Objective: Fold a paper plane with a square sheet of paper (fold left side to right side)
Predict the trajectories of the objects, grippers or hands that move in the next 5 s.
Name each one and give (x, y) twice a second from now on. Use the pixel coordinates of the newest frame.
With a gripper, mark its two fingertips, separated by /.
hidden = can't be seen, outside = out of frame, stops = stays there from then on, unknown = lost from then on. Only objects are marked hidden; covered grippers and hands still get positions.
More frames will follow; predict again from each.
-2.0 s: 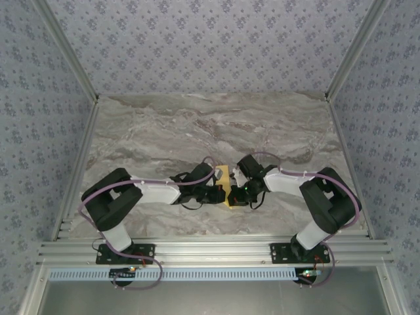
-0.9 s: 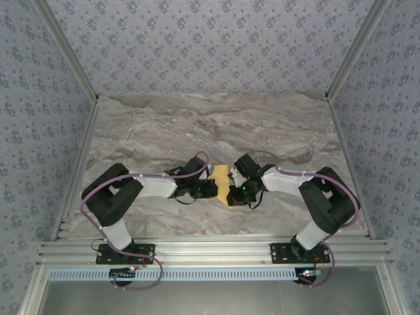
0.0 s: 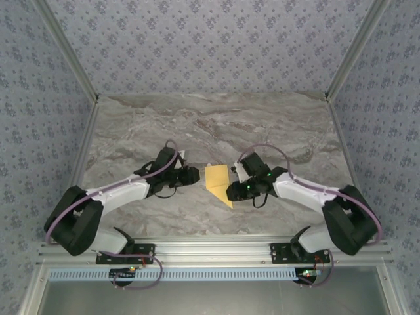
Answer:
robot's left gripper: (194, 177)/(199, 176) (203, 188)/(211, 186) (203, 188)/(213, 184) (210, 187)/(216, 184) (213, 183)/(219, 180) (214, 180)/(220, 177) (215, 177)/(221, 174) (215, 177)/(221, 174) (208, 174)/(216, 170) (199, 185)/(206, 180) (209, 183)/(216, 179)
robot's right gripper: (228, 197)/(234, 196) (227, 193)/(238, 190) (226, 187)/(228, 187) (227, 187)/(228, 186) (230, 182)/(240, 177) (224, 200)/(233, 192) (222, 202)/(231, 194) (225, 199)/(229, 195) (225, 200)/(226, 199) stops

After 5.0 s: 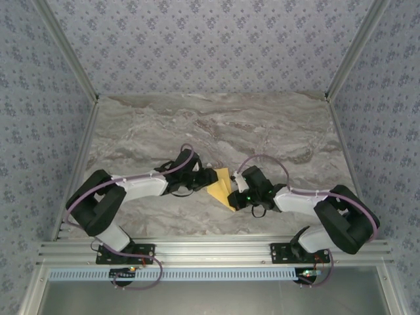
robot's left gripper: (209, 183)/(216, 179) (213, 185)/(220, 182) (214, 185)/(221, 181) (214, 185)/(221, 181) (214, 185)/(221, 181) (214, 185)/(221, 181) (214, 185)/(221, 181) (213, 185)/(221, 181) (222, 175)/(224, 174) (222, 180)/(224, 179) (220, 182)/(222, 181)
robot's right gripper: (228, 200)/(229, 200) (227, 201)/(228, 201) (226, 202)/(228, 201) (225, 191)/(231, 190) (224, 187)/(228, 187) (226, 187)/(227, 187) (228, 188)/(229, 188) stops

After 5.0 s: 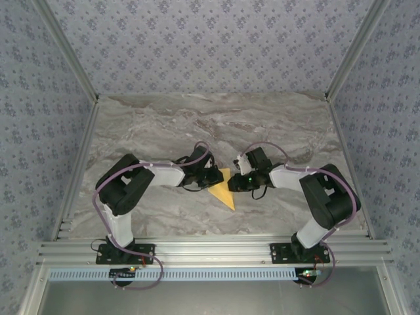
robot's left gripper: (220, 182)/(222, 181) (220, 181)/(222, 181) (220, 181)/(222, 181) (220, 181)/(221, 181) (220, 181)/(221, 181) (221, 181)/(221, 181) (221, 182)/(221, 181) (221, 182)/(222, 181) (220, 180)/(222, 179) (231, 189)/(231, 189) (229, 192)/(229, 192)
robot's right gripper: (228, 188)/(231, 188) (223, 188)/(227, 188) (223, 203)/(227, 203) (224, 205)/(228, 205) (225, 207)/(228, 207) (228, 214)/(232, 214) (229, 205)/(231, 205) stops

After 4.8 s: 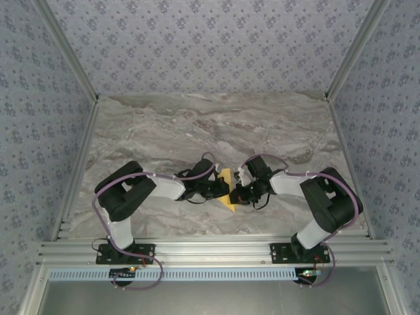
robot's left gripper: (229, 192)/(229, 192) (227, 191)/(227, 191) (219, 176)/(219, 176) (213, 168)/(213, 168) (200, 160)/(203, 158) (211, 180)/(217, 178) (218, 180)/(224, 178) (211, 178)/(219, 175) (213, 178)/(220, 175) (215, 178)/(222, 175) (222, 174)/(226, 172)
robot's right gripper: (230, 203)/(230, 203) (230, 203)/(230, 203) (230, 203)/(231, 203) (230, 203)/(230, 203) (228, 203)/(231, 203) (231, 182)/(243, 181) (237, 186)/(249, 186) (239, 188)/(251, 188) stops

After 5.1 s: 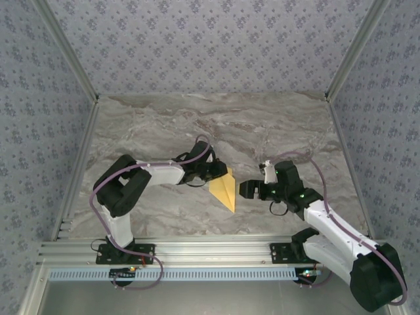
yellow paper sheet: (224, 187) (226, 169) (227, 163) (227, 164) (230, 164) (233, 169) (231, 178) (232, 183) (232, 185) (233, 185) (228, 184)
robot's left gripper: (224, 172)/(226, 171) (223, 155)/(223, 155) (224, 146)/(224, 146) (223, 149)/(223, 149) (202, 157)/(211, 154) (161, 176)/(173, 172) (156, 179)/(168, 175) (165, 182)/(178, 177) (198, 183)/(210, 178) (219, 180)/(227, 176) (222, 175)/(222, 175)
robot's right gripper: (238, 189)/(252, 189) (238, 178)/(246, 183) (230, 178)/(234, 182) (227, 175)/(229, 177) (233, 180)/(234, 179) (243, 172)/(244, 172) (237, 182)/(237, 180) (229, 203)/(238, 187) (233, 192)/(254, 180) (239, 189)/(258, 184) (244, 181)/(259, 182)

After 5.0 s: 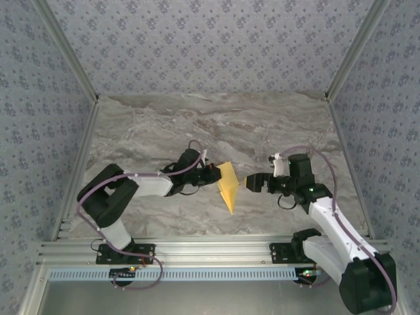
robot's left gripper: (222, 175)/(222, 175) (219, 175)/(219, 175) (219, 174)/(219, 174) (217, 176)/(217, 176) (210, 176)/(220, 175) (216, 196)/(228, 203) (224, 196)/(238, 203) (222, 197)/(232, 203) (221, 199)/(226, 201) (224, 200)/(226, 201) (225, 202)/(226, 202)
robot's right gripper: (244, 181)/(259, 181) (236, 171)/(242, 169) (232, 173)/(234, 170) (234, 175)/(234, 175) (238, 182)/(238, 182) (236, 175)/(236, 175) (235, 177)/(235, 177) stops

